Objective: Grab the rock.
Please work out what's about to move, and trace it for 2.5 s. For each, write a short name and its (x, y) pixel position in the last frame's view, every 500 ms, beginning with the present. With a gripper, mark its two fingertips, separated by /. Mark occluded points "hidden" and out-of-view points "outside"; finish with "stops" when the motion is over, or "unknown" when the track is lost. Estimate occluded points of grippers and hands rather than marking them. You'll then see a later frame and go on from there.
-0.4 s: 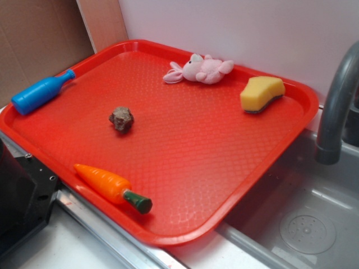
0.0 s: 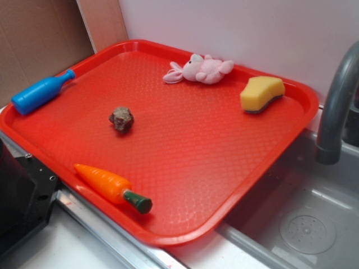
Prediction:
brown rock: (121, 119) (121, 119) (121, 119) (122, 115) (112, 96) (70, 19)
robot's right gripper: outside (54, 63)/(92, 68) (107, 104)/(150, 102) (117, 126)/(156, 126) (115, 96)/(138, 103) (88, 8)/(102, 16)

